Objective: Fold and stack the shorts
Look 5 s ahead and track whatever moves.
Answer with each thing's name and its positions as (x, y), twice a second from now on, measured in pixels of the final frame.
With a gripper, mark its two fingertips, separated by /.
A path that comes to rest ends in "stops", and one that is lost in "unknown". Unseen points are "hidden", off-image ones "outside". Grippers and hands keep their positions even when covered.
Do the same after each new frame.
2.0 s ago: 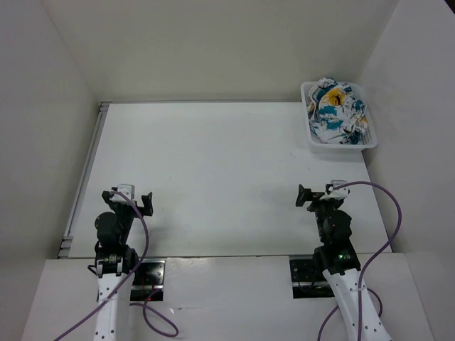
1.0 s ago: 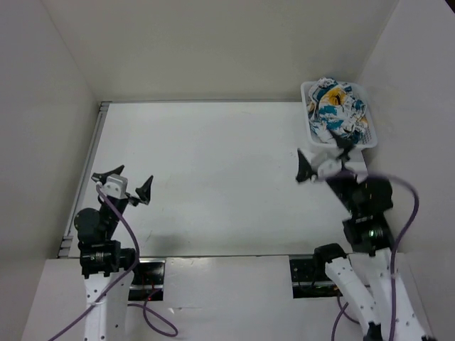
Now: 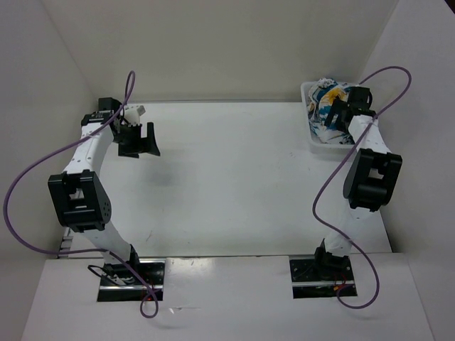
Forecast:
teal, yellow and white patterned shorts: (337, 112) (336, 112) (329, 102) (297, 78) (235, 153) (211, 185) (211, 185) (211, 185) (211, 185) (215, 173) (234, 138)
robot's left gripper: (140, 156)/(159, 154) (134, 156)/(155, 154) (133, 152)/(154, 151) (127, 121)/(149, 122) (113, 124)/(138, 124) (137, 176)/(159, 176) (188, 183)/(205, 199) (228, 210)/(238, 231) (234, 216)/(236, 221) (227, 187)/(227, 187) (232, 82)/(232, 82)
robot's right gripper: (331, 126)/(352, 134) (341, 135)/(341, 135) (329, 76)/(329, 76) outside (168, 131)/(187, 115) (234, 147)/(253, 134) (265, 160)/(284, 149) (271, 160)/(289, 151) (273, 158)/(292, 151) (262, 162)/(280, 152) (262, 142)/(282, 133)

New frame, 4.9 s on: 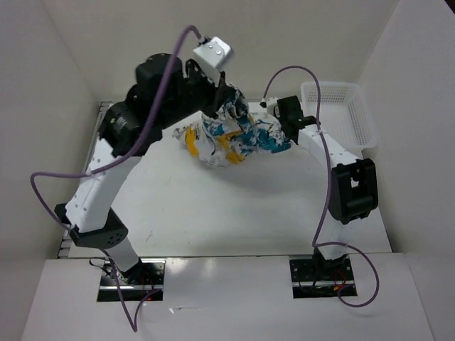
teal, yellow and white patterned shorts: (232, 133) (237, 156) (218, 176) (215, 178) (213, 176) (212, 134) (212, 96) (221, 126) (211, 154) (206, 163) (205, 171)
robot's left gripper: (234, 90)/(234, 90) (219, 92)/(219, 92) (183, 135)/(183, 135) (187, 142)/(187, 142) (179, 141)/(179, 141) (148, 84)/(148, 84) (124, 69)/(124, 69) (128, 62)/(128, 62) (166, 92)/(166, 92) (162, 101)/(162, 101) (140, 137)/(140, 137)
robot's right gripper: (259, 146)/(278, 137) (310, 105)/(335, 102) (276, 166)/(292, 151) (252, 196)/(261, 177) (251, 174)/(251, 174) (288, 70)/(288, 70) (317, 35)/(317, 35) (328, 31)/(328, 31) (269, 83)/(269, 83) (266, 100)/(266, 100) (250, 156)/(250, 156)

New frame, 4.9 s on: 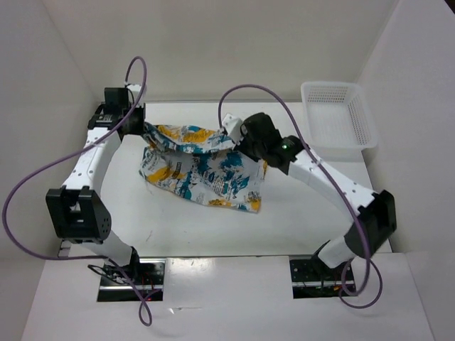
teal, yellow and white patterned shorts: (205, 167) (204, 181) (206, 186) (207, 187) (207, 187) (212, 183) (223, 176) (234, 162) (230, 158) stops
robot's left gripper: (144, 128)/(144, 128) (139, 173)/(139, 173) (130, 192)/(144, 194) (128, 150)/(151, 152) (134, 181)/(155, 181) (147, 191)/(150, 191) (169, 179)/(169, 179) (207, 163)/(207, 163) (209, 163)/(209, 163) (210, 160)/(210, 160) (210, 159)/(210, 159)
robot's right gripper: (249, 146)/(249, 146) (252, 197)/(252, 197) (252, 226)/(254, 202) (248, 174)/(266, 170) (248, 176)/(267, 177) (256, 181)/(256, 181) (273, 165)/(273, 165) (255, 125)/(255, 125) (211, 136)/(211, 136) (199, 153)/(199, 153) (175, 170)/(192, 160)

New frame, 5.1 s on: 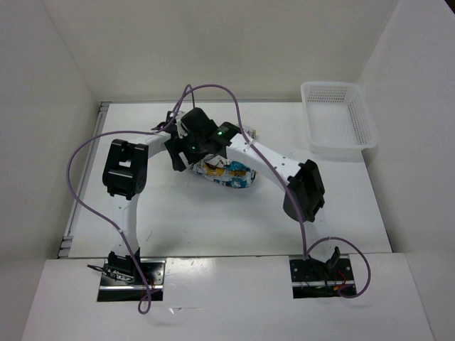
teal, yellow and white patterned shorts: (227, 158) (227, 159) (227, 160) (225, 162) (224, 165) (216, 169) (211, 173) (211, 173) (211, 173) (212, 173) (213, 170)
robot's left gripper: (211, 158)/(211, 158) (209, 159)/(211, 160) (209, 160)/(211, 160) (210, 161)/(210, 161) (210, 161)/(210, 161) (196, 150)/(207, 153) (181, 129)/(196, 131) (164, 164)/(181, 163) (168, 193)/(185, 190) (180, 196)/(183, 195) (182, 179)/(182, 179)
robot's right gripper: (175, 167)/(192, 156) (241, 128)/(261, 126) (234, 154)/(250, 154) (234, 170)/(238, 169) (204, 186)/(208, 182) (192, 200)/(201, 181) (195, 168)/(208, 151) (211, 140)/(225, 126) (205, 148)/(215, 133) (209, 149)/(216, 138) (212, 145)/(212, 145)

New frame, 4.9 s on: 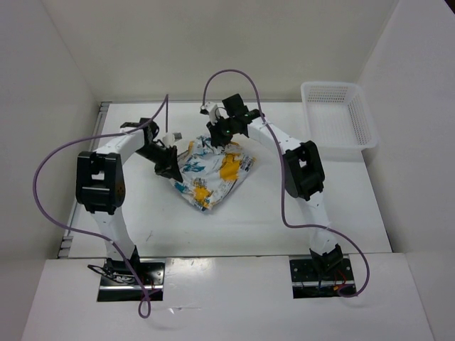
teal, yellow and white patterned shorts: (213, 171) (212, 160) (211, 154) (209, 155) (210, 156) (211, 159) (212, 162) stops
robot's left gripper: (182, 181)/(182, 181) (180, 154)/(180, 154) (176, 147)/(177, 147) (156, 140)/(171, 141) (161, 146)/(177, 146) (177, 172)/(183, 172) (178, 171)/(185, 171) (171, 164)/(184, 164) (175, 191)/(188, 192) (160, 137)/(181, 143) (98, 142)/(126, 142)
robot's right gripper: (212, 145)/(212, 145) (232, 129)/(232, 129) (237, 126)/(237, 126) (237, 124)/(248, 119) (241, 161)/(254, 156) (243, 168)/(245, 167) (246, 182)/(247, 182) (247, 173)/(253, 172) (263, 167)/(270, 165) (280, 143)/(290, 140) (308, 148)/(324, 144)

